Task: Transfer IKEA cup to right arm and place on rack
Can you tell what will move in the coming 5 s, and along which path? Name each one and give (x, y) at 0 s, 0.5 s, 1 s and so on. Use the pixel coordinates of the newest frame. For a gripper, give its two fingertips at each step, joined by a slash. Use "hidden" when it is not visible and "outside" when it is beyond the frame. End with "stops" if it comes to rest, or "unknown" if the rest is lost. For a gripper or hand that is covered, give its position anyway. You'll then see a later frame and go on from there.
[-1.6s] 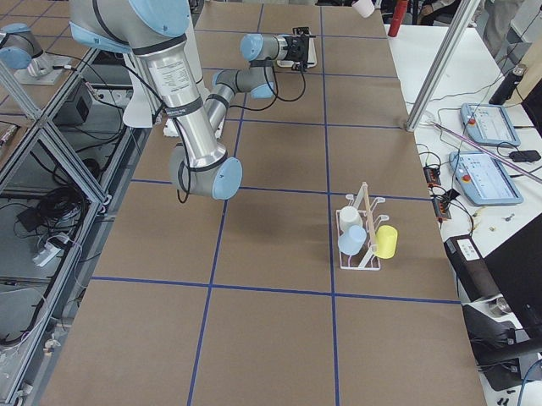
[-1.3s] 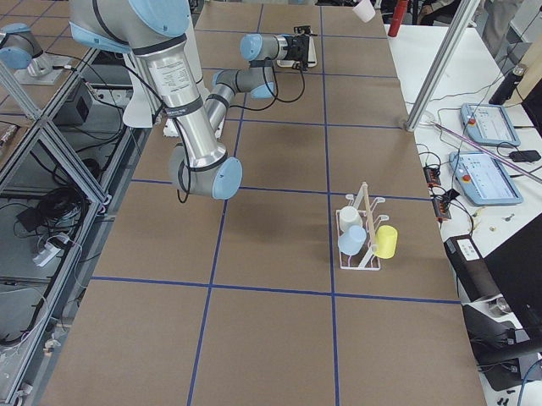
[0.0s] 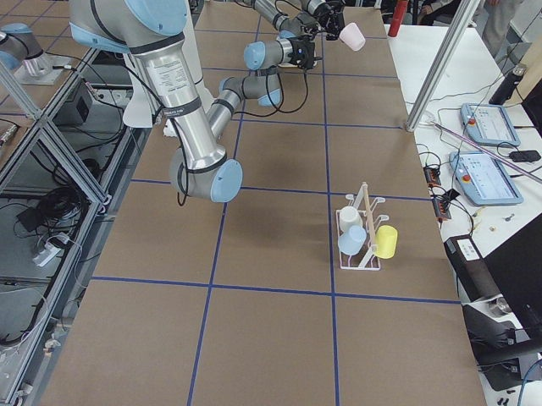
pale pink cup: (352, 36) (346, 38) (340, 39) (334, 41) (330, 44) (327, 46) (326, 48) stops
robot's left gripper: (347, 41)/(347, 40) (338, 43)/(339, 42) (333, 43)/(334, 43) (328, 48)/(328, 47) (324, 50)/(324, 49) (320, 52)/(320, 52) (319, 53)/(320, 52) (317, 55)/(318, 54) (315, 56)/(316, 56) stops
robot's right gripper: (325, 31)/(322, 57) (326, 33)/(322, 58) (327, 36)/(323, 60) (327, 36)/(323, 60) (327, 36)/(323, 60) (328, 36)/(323, 60) (330, 38)/(326, 62) (334, 38)/(329, 62) (334, 39)/(329, 63) stops

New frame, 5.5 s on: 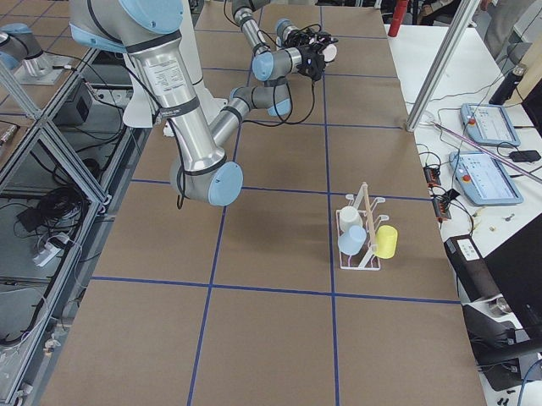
pale pink cup: (325, 51) (346, 64) (368, 89) (391, 124) (410, 157) (406, 174) (403, 192) (399, 206) (396, 207) (393, 208) (390, 209)
robot's left gripper: (310, 63)/(317, 48) (309, 65)/(319, 43) (315, 67)/(322, 44) (321, 71)/(326, 50) (323, 73)/(327, 53) (324, 74)/(328, 54) (323, 75)/(328, 56) stops
robot's right gripper: (337, 41)/(334, 58) (350, 45)/(347, 63) (385, 81)/(382, 100) (413, 115)/(409, 134) (429, 153)/(425, 170) (431, 182)/(428, 199) (423, 194)/(421, 210) (413, 201)/(411, 216) (410, 201)/(409, 216) (408, 204)/(407, 219) (404, 204)/(403, 218)

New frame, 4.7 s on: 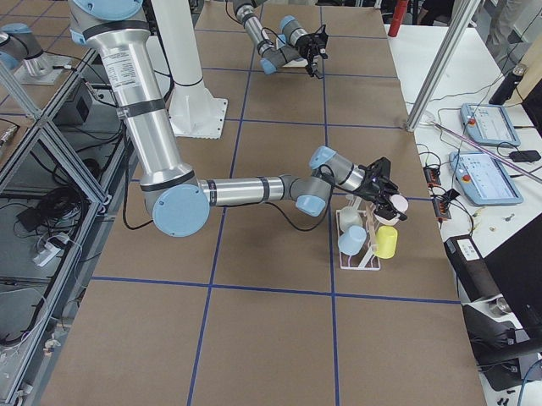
pale pink cup: (392, 209) (389, 210) (387, 215) (385, 220) (384, 224) stops
robot's left gripper: (322, 77)/(326, 58) (322, 77)/(326, 59) (321, 77)/(326, 59) (321, 77)/(326, 58) (321, 77)/(326, 58) (326, 74)/(330, 56) (331, 60)/(335, 43) (325, 26)/(325, 17) (320, 24)/(318, 23) (312, 18)/(307, 23) (301, 19)/(294, 26)
robot's right gripper: (406, 204)/(405, 218) (402, 204)/(402, 218) (399, 209)/(399, 224) (398, 213)/(397, 227) (396, 209)/(394, 229) (398, 199)/(397, 220) (404, 172)/(405, 195) (384, 128)/(386, 150) (366, 96)/(365, 121) (342, 68)/(341, 93) (331, 58)/(330, 82)

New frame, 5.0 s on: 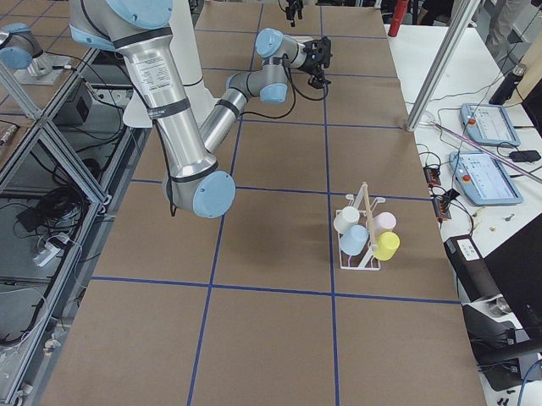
light blue cup: hidden hidden hidden hidden hidden hidden hidden hidden (300, 28) (326, 19) (338, 20)
robot's left gripper: (301, 19)/(294, 26) (299, 25)/(293, 31) (298, 26)/(293, 32) (297, 27)/(291, 33) (294, 31)/(287, 37) (291, 35)/(285, 39) (289, 38)/(287, 39) (288, 37)/(288, 37) (302, 21)/(302, 21) (326, 12)/(326, 12) (346, 14)/(346, 14)

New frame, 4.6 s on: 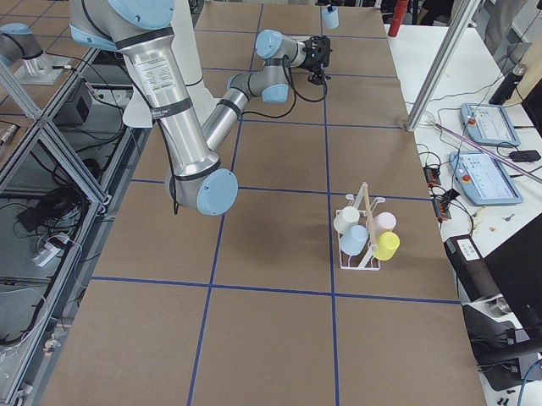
light blue cup: (330, 18) (340, 21) (349, 23) (358, 26) (352, 26) (344, 28) (336, 31) (332, 33) (328, 35) (325, 38) (324, 39)
robot's left gripper: (330, 11)/(330, 11) (347, 17)/(348, 17) (352, 36)/(352, 36) (354, 30)/(354, 30) (348, 33)/(348, 33) (339, 36)/(339, 35) (330, 39)/(330, 39) (327, 41)/(328, 40) (322, 43)/(322, 43) (317, 44)/(317, 43) (316, 44)/(316, 43)
robot's right gripper: (331, 52)/(330, 78) (331, 52)/(329, 77) (333, 48)/(330, 73) (331, 34)/(327, 59) (328, 26)/(324, 52) stops

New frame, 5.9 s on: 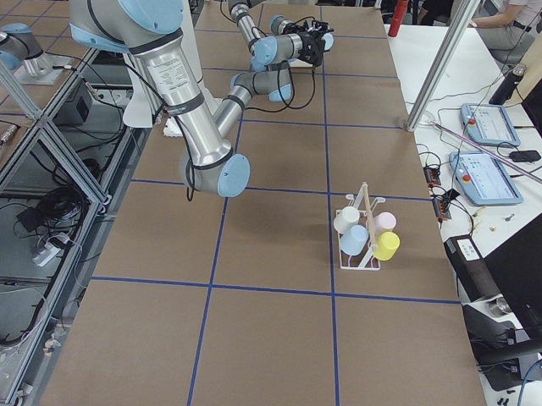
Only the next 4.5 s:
light blue cup: (323, 40) (331, 43) (342, 54) (363, 95) (383, 136) (392, 163) (393, 180) (390, 191) (385, 195) (380, 198)
robot's left gripper: (311, 48)/(314, 41) (307, 52)/(316, 29) (316, 49)/(322, 24) (320, 51)/(323, 28) (321, 50)/(325, 29) (320, 53)/(324, 33) stops
robot's right gripper: (333, 31)/(329, 48) (338, 31)/(334, 48) (352, 40)/(348, 59) (380, 84)/(377, 103) (401, 132)/(398, 149) (408, 166)/(405, 180) (412, 182)/(409, 196) (401, 190)/(397, 203) (394, 195)/(391, 208) (393, 194)/(390, 207)

